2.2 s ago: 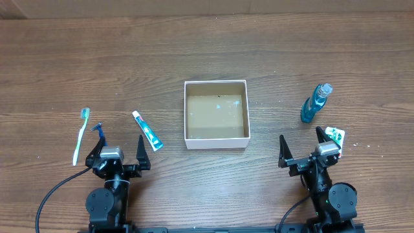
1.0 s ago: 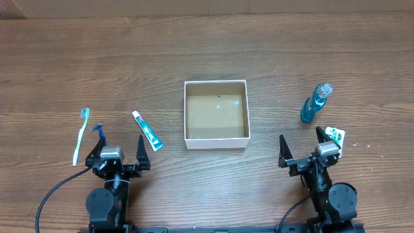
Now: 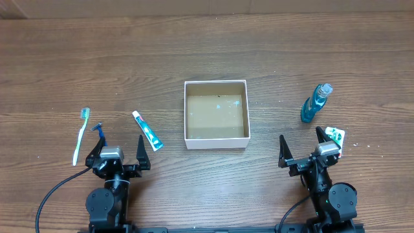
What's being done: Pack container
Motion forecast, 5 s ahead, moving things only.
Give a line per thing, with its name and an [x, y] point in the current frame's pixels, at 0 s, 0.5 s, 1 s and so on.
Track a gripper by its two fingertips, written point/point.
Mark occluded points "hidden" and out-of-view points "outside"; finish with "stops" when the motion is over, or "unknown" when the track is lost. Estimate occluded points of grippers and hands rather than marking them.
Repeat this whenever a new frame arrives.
blue mouthwash bottle: [316, 104] [316, 104] [316, 104] [316, 104] [316, 104] [316, 104] [316, 104] [316, 104] [305, 100] [279, 92] [254, 84]
robot's left gripper: [105, 138]/[140, 136] [105, 138]/[140, 136] [105, 138]/[140, 136] [101, 139]/[137, 137] [91, 126]/[131, 122] [101, 119]/[139, 115] [108, 120]/[143, 115] stops
robot's right gripper: [282, 135]/[316, 128] [282, 135]/[316, 128] [283, 134]/[317, 128] [288, 131]/[321, 129] [301, 82]/[341, 85] [323, 74]/[359, 86] [315, 79]/[348, 91] [305, 93]/[335, 103] [314, 96]/[325, 100] [314, 96]/[326, 100] [281, 65]/[295, 66]

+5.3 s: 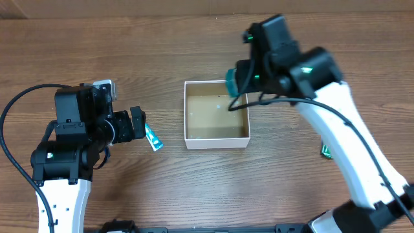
blue mouthwash bottle: [238, 79] [214, 93] [204, 98] stops
robot's right gripper: [236, 77]/[249, 76] [206, 93]/[217, 92] [203, 94]/[216, 93] [192, 93]/[215, 89] [235, 48]/[275, 54] [365, 73]/[399, 99] [345, 124]/[378, 149] [319, 125]/[348, 142] [321, 133]/[349, 148] [318, 136]/[345, 150] [324, 140]/[338, 147]

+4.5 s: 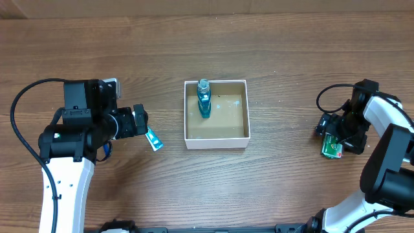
green soap packet: [333, 142] [332, 144] [331, 138] [297, 88] [241, 93] [235, 102] [235, 102] [233, 105] stops
robot's left gripper: [112, 122]/[146, 116] [112, 122]/[146, 116] [112, 122]/[146, 116] [112, 122]/[146, 116] [112, 122]/[146, 116] [112, 122]/[146, 116] [112, 122]/[146, 116] [112, 122]/[146, 116] [111, 122]/[145, 116] [116, 127]/[151, 117] [128, 133]/[157, 116]
robot's right gripper: [318, 136]/[345, 150] [324, 140]/[338, 147] [322, 137]/[336, 144] [298, 75]/[314, 78] [234, 86]/[250, 87] [230, 98]/[244, 98] [228, 99]/[244, 98] [226, 81]/[250, 79] [331, 58]/[367, 76] [331, 117]/[362, 139] [315, 131]/[344, 151]

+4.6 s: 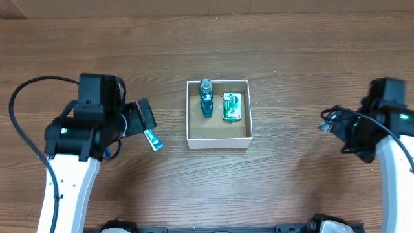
teal toothpaste tube: [148, 131] [148, 131] [148, 131] [148, 131] [149, 132] [146, 120] hidden hidden [219, 127] [217, 131] [217, 131]
robot's left gripper: [116, 125]/[151, 113] [131, 134]/[158, 118] [135, 139]/[160, 123] [142, 135]/[153, 128] [147, 133]/[148, 132] [144, 129]/[144, 129] [188, 85]/[188, 85] [218, 112]/[218, 112] [215, 119]/[217, 122] [212, 112]/[223, 127] [90, 98]/[133, 91]
robot's right gripper: [323, 126]/[353, 148] [315, 131]/[344, 151] stops

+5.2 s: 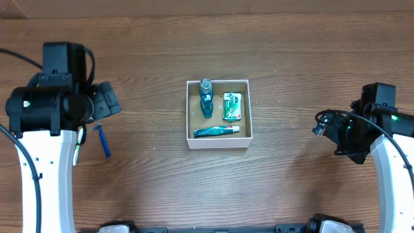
blue razor: [103, 139] [103, 139] [103, 139] [104, 139] [105, 138] [106, 138] hidden hidden hidden [223, 122] [223, 122]
robot's left gripper: [68, 118]/[109, 102] [83, 147]/[112, 129] [92, 146]/[119, 131] [98, 146]/[114, 138] [106, 144]/[107, 144] [116, 122]/[117, 122] [211, 90]/[213, 91] [220, 117]/[220, 117] [207, 119]/[218, 130] [143, 81]/[181, 95] [54, 121]/[89, 107]

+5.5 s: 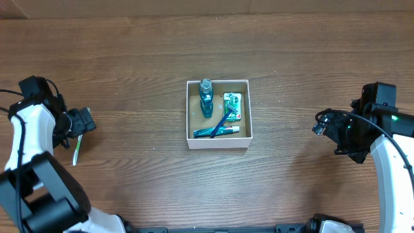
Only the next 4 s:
green and white toothbrush: [80, 136] [80, 136] [82, 136] [85, 136] [97, 115] [170, 97] [218, 110] [220, 120] [219, 117]
robot's left gripper: [62, 142]/[92, 127] [72, 145]/[100, 131] [76, 144]/[97, 134] [86, 139]/[87, 139] [95, 129]/[96, 128] [175, 86]/[176, 86] [222, 112]/[222, 112] [207, 113]/[217, 127] [159, 63]/[197, 84]
robot's right gripper: [315, 128]/[343, 148] [315, 129]/[343, 149] [315, 129]/[343, 149] [315, 129]/[343, 149] [315, 129]/[343, 149] [315, 128]/[343, 148] [315, 128]/[343, 148] [315, 128]/[343, 148] [309, 115]/[338, 132]

